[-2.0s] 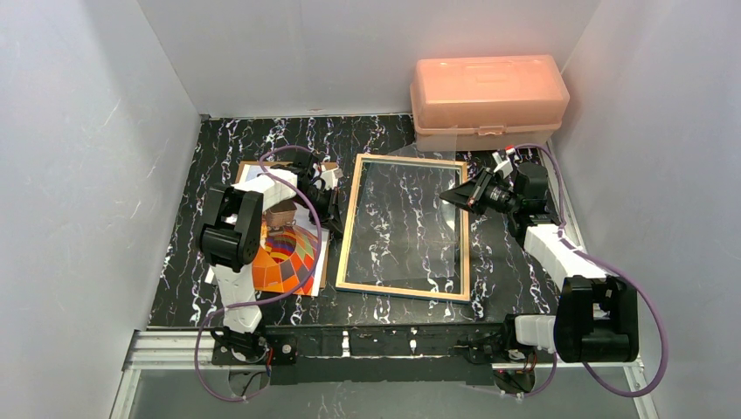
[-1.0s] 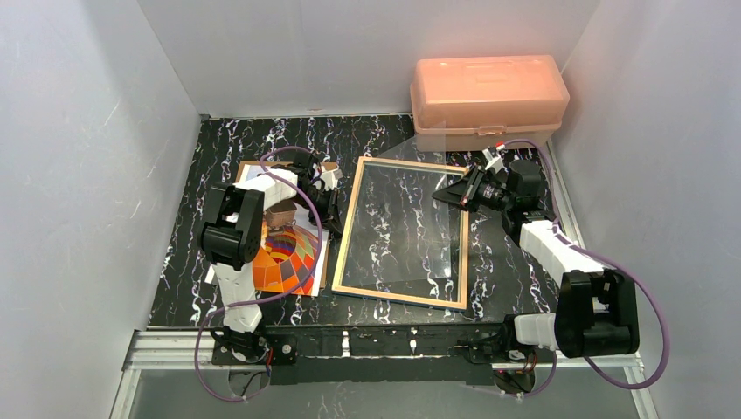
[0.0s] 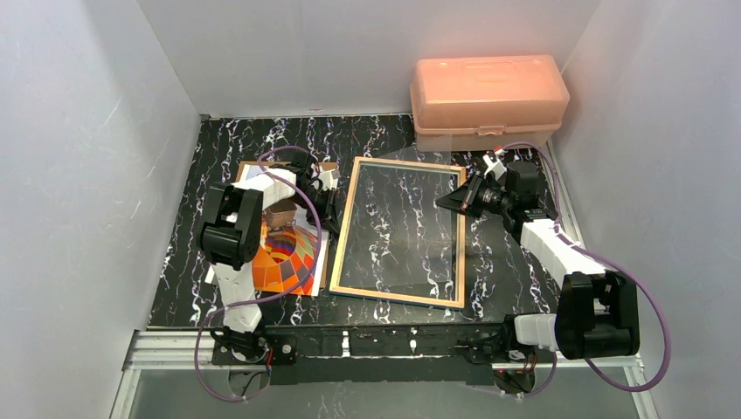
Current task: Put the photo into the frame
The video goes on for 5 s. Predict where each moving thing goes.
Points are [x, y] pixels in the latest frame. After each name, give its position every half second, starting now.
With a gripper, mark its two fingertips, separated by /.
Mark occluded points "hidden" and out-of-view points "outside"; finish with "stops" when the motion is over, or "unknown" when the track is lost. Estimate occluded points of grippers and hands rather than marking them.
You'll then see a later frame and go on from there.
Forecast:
clear glazing sheet: [401, 216] [401, 220] [403, 225] [404, 228] stops
robot's left gripper: [341, 232]/[341, 232] [341, 232]/[341, 232] [342, 232]/[342, 232] [343, 232]/[343, 232] [344, 230]/[344, 230] [344, 230]/[344, 230] [344, 231]/[344, 231] [344, 230]/[344, 230] [344, 231]/[344, 231] [343, 225]/[343, 225] [248, 182]/[257, 179]
robot's right gripper: [436, 202]/[436, 202] [436, 206]/[436, 206] [433, 214]/[439, 219] [428, 210]/[448, 219] [426, 219]/[452, 224] [429, 224]/[457, 228] [431, 225]/[460, 228] [433, 223]/[462, 226] [427, 220]/[456, 223] [423, 224]/[451, 228] [324, 210]/[353, 207]

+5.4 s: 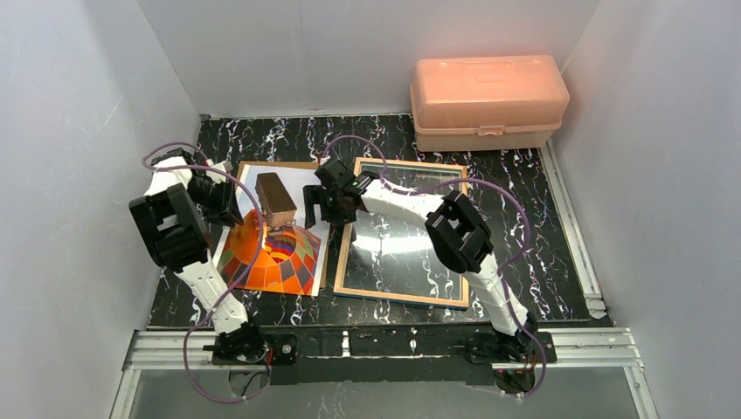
robot's left gripper: [236, 225]/[242, 223] [224, 219]/[230, 218] [220, 219]/[225, 219] [221, 219]/[226, 219] [223, 219]/[226, 219] stops
robot's right gripper: [306, 226]/[333, 225] [308, 220]/[336, 221] [311, 209]/[337, 212] [307, 206]/[332, 210] [307, 206]/[332, 211] [304, 205]/[328, 209] [313, 206]/[339, 209] [310, 202]/[337, 204] stops

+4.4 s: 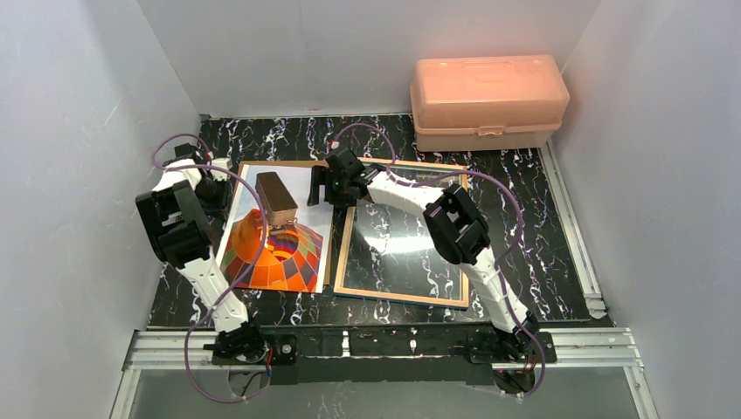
hot-air balloon photo: [277, 228] [276, 228] [276, 228] [273, 229] [272, 230] [272, 230] [275, 228] [281, 204] [308, 175] [310, 172] [310, 170]
robot's left gripper: [227, 218]/[228, 218] [227, 218]/[228, 218] [227, 218]/[228, 218] [227, 218]/[228, 218] [228, 218]/[228, 218] [229, 218]/[229, 218] [228, 216]/[234, 215] [230, 155]/[260, 164] [292, 185]/[316, 212] [287, 172]/[311, 194] [297, 189]/[303, 194]
robot's right gripper: [308, 203]/[333, 205] [307, 206]/[333, 206] [304, 209]/[330, 206] [302, 211]/[327, 207] [293, 204]/[313, 201] [303, 213]/[323, 211] [312, 206]/[315, 206] [303, 169]/[304, 170] [317, 142]/[317, 142] stops

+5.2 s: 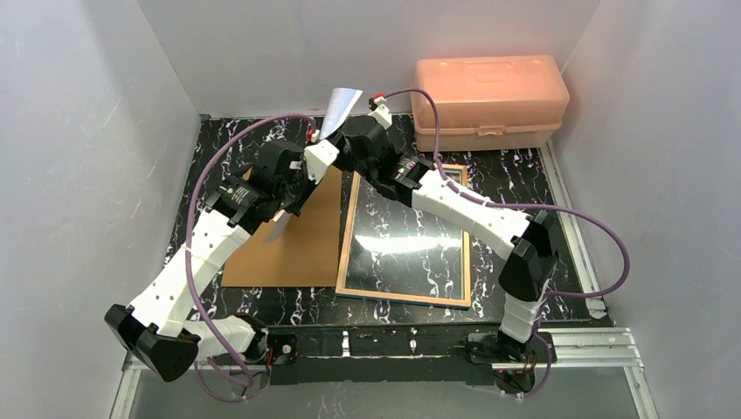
hot-air balloon photo: [310, 169] [317, 192] [315, 178] [337, 170] [356, 132] [363, 118] [371, 103] [368, 98] [360, 98] [358, 101] [348, 99]
robot's left gripper: [302, 194]/[302, 194] [303, 183]/[303, 183] [299, 137]/[299, 137] [305, 141]/[305, 141] [297, 94]/[297, 94] [307, 84]/[307, 84] [303, 80]/[303, 80] [286, 77]/[286, 77] [278, 75]/[278, 75] [273, 78]/[273, 78] [264, 75]/[264, 75]
robot's right gripper: [316, 144]/[319, 146] [336, 131]/[355, 147] [382, 159]/[392, 164] [411, 122]/[428, 128] [403, 158]/[418, 170] [371, 156]/[378, 161] [390, 157]/[385, 156] [405, 148]/[395, 153] [415, 135]/[399, 140] [418, 129]/[398, 132] [402, 136]/[387, 145]

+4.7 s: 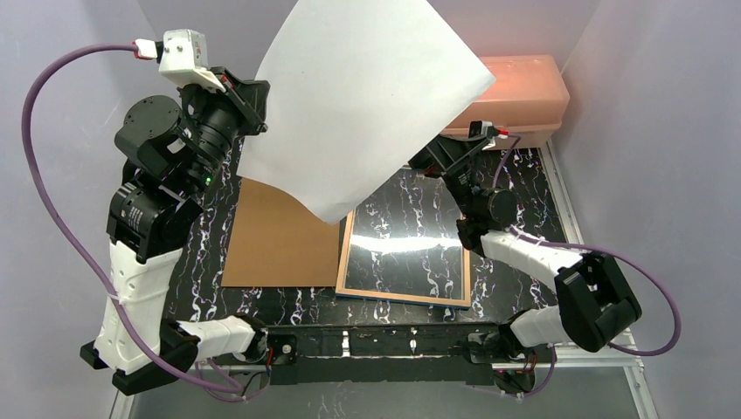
hot-air balloon photo: [358, 102] [339, 97] [320, 92] [308, 97] [299, 109] [290, 120] [291, 122] [304, 111] [339, 139] [372, 183] [395, 241]
robot's left gripper: [264, 80]/[264, 80] [262, 72]/[262, 72] [267, 73]/[267, 73] [276, 75]/[276, 75] [275, 77]/[275, 77] [273, 78]/[273, 78] [269, 84]/[269, 84] [260, 88]/[260, 88] [249, 105]/[278, 104] [248, 151]/[287, 151] [277, 177]/[310, 183]
robot's right gripper: [421, 129]/[399, 131] [392, 142]/[384, 157] [378, 151]/[377, 167] [353, 140]/[348, 149] [355, 107]/[343, 117] [344, 114]/[327, 133] [350, 103]/[330, 122] [365, 98]/[352, 105] [371, 110]/[371, 111] [389, 159]/[389, 159] [417, 219]/[417, 219]

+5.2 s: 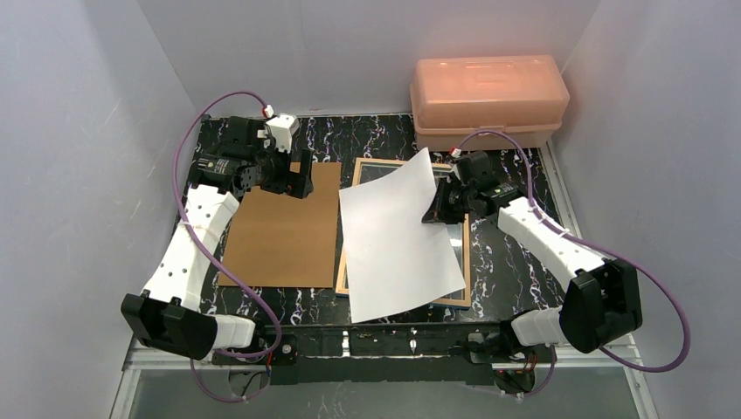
hot-air balloon photo: [397, 241] [407, 234] [402, 227] [401, 225] [399, 225] [405, 229] stops
robot's left gripper: [279, 180]/[312, 187] [281, 180]/[313, 187] [281, 181]/[313, 187] [281, 182]/[313, 188] [280, 181]/[313, 187] [278, 180]/[311, 186] [255, 171]/[287, 171] [209, 198]/[220, 196] [210, 215]/[214, 215] [215, 224]/[219, 223] [224, 217]/[228, 217]
robot's right gripper: [424, 219]/[424, 219] [436, 218]/[436, 218] [433, 211]/[433, 211] [431, 211]/[431, 211] [428, 212]/[430, 212] [432, 215]/[463, 221] [424, 196]/[456, 202] [308, 196]/[339, 195] [310, 210]/[340, 211] [312, 218]/[341, 221] [304, 219]/[333, 224]

